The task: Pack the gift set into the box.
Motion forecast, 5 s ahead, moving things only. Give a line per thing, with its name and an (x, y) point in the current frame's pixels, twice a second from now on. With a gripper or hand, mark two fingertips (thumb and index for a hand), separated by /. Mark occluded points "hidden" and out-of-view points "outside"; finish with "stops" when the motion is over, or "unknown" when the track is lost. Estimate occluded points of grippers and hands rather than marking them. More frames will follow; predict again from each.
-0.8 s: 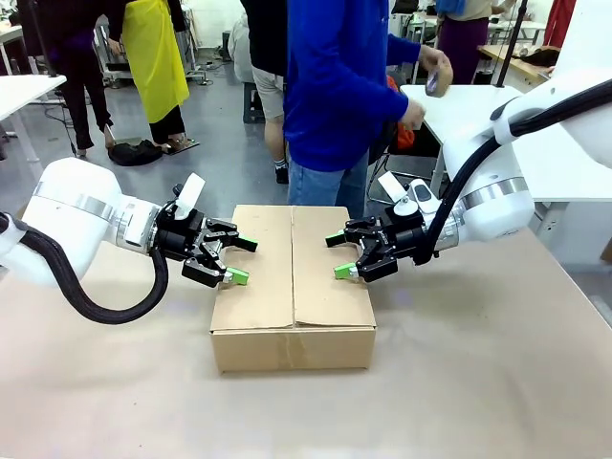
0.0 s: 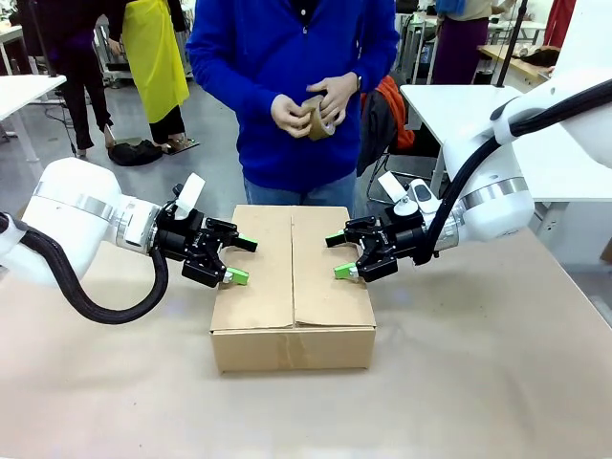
brown packing tape roll: (318, 118) (321, 129) (313, 145) (303, 162) (298, 171) (295, 174) (293, 176) hidden hidden hidden hidden
hand on the left: (310, 109)/(310, 118) (293, 25)/(284, 43) (293, 130)/(282, 146) (297, 281)/(286, 295) (309, 337)/(293, 354) (327, 331)/(301, 353) (341, 316)/(307, 346) (336, 273)/(305, 311) (332, 230)/(303, 276) (328, 192)/(301, 243) (318, 183)/(302, 222)
hand on the right: (307, 89)/(320, 107) (320, 102)/(328, 123) (314, 125)/(323, 146) (302, 150)/(313, 170) (296, 163)/(308, 182) (293, 168)/(305, 186) (291, 171)/(303, 188) (295, 173)/(305, 188) (298, 174)/(306, 187) (300, 177)/(307, 190) (303, 184)/(310, 201)

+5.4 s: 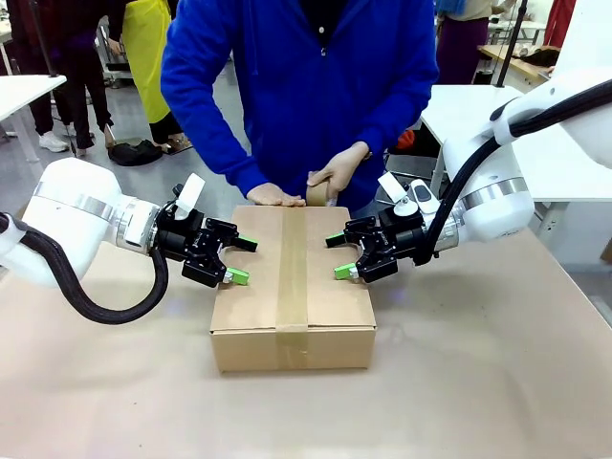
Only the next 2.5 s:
brown packing tape roll: (319, 191) (350, 201) hidden hidden hidden hidden
hand on the right: (309, 183)/(330, 197) (341, 189)/(360, 203) (351, 214)/(360, 224) (362, 220)/(372, 229) (352, 220)/(361, 229) (353, 220)/(362, 229)
robot's left gripper: (248, 281)/(257, 249) (248, 280)/(257, 248) (239, 269)/(250, 237) (120, 218)/(131, 180) (127, 219)/(138, 180) (127, 219)/(138, 180)
robot's right gripper: (326, 246)/(334, 273) (326, 246)/(334, 273) (334, 239)/(342, 266) (460, 185)/(463, 211) (421, 192)/(427, 220) (426, 190)/(432, 217)

